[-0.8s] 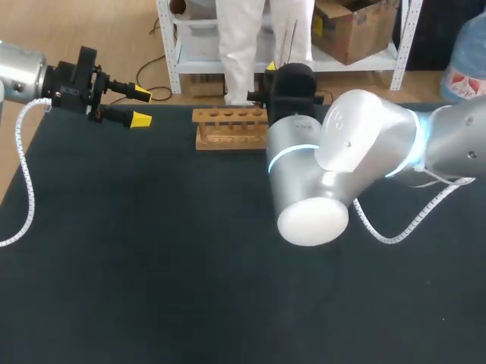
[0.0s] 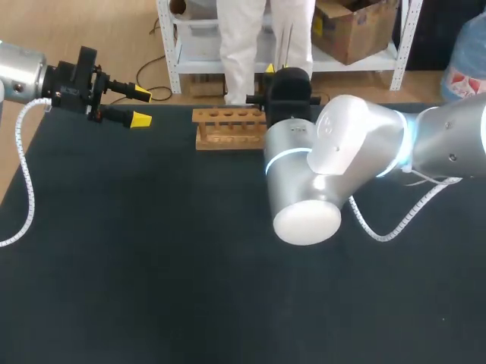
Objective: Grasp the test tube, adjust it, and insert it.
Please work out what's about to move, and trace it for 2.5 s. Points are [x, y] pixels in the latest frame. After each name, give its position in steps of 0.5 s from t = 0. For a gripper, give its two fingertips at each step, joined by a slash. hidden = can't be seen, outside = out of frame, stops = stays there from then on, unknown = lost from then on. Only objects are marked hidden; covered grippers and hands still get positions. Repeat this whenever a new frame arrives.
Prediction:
clear glass test tube: [281, 66] [279, 68] [276, 74] [274, 81] [272, 87] [270, 93]
right gripper: [273, 67]/[289, 70] [271, 69]/[286, 72] [270, 78]/[285, 80] [267, 84]/[282, 85] [264, 89]/[280, 90] [262, 93]/[278, 94]

